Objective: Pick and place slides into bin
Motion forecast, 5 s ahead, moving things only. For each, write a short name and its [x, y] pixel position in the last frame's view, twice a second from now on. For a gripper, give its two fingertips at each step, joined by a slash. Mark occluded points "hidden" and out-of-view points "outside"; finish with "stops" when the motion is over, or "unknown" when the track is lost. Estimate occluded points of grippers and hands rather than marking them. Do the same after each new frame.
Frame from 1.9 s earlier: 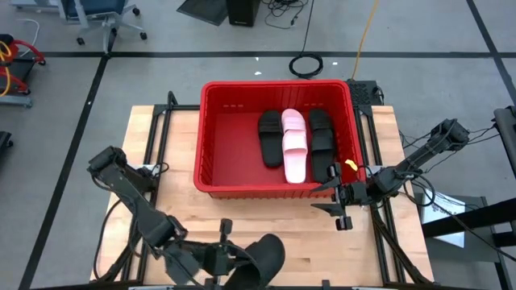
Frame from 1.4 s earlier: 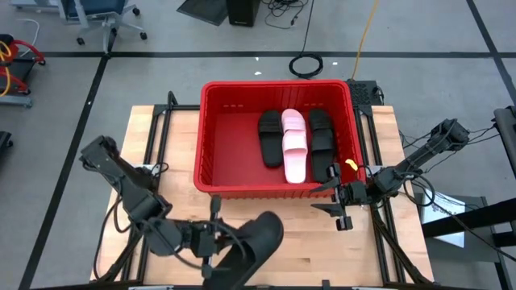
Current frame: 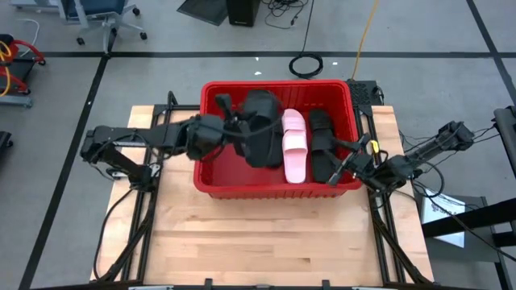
black slide sandal: [260, 129] [267, 133] [270, 139] [271, 147] [272, 154] stops
robot's left gripper: [255, 111]/[255, 112] [262, 113]/[263, 114] [267, 127]/[267, 127] [268, 137]/[268, 138] [269, 146]/[269, 147] [273, 146]/[273, 146] [270, 145]/[270, 147] [271, 147]/[271, 152] [273, 147]/[273, 155] [270, 138]/[270, 146] [255, 144]/[256, 153]
robot's right gripper: [323, 145]/[329, 136] [326, 127]/[334, 120] [328, 118]/[336, 112] [327, 117]/[335, 111] [325, 118]/[334, 112] [324, 119]/[333, 113] [324, 119]/[333, 113] [324, 119]/[333, 113] [324, 120]/[332, 114] [318, 126]/[326, 119] [318, 146]/[322, 137]

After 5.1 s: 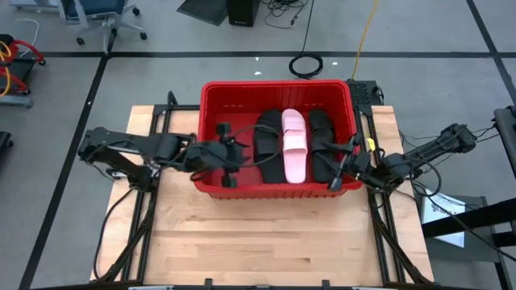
robot's left gripper: [250, 146]/[251, 155] [239, 150]/[241, 160] [228, 137]/[231, 146] [213, 135]/[215, 144] [207, 138]/[210, 147] [193, 144]/[195, 153] [184, 152]/[184, 161] [186, 164]/[184, 173] [190, 172]/[188, 181] [195, 175]/[193, 184] [196, 176]/[194, 185]
robot's right gripper: [318, 150]/[323, 140] [318, 149]/[323, 140] [326, 153]/[326, 143] [323, 146]/[324, 137] [340, 146]/[339, 136] [361, 156]/[357, 146] [371, 156]/[367, 147] [370, 162]/[365, 152] [365, 163]/[361, 153] [344, 169]/[342, 160] [337, 172]/[335, 163]

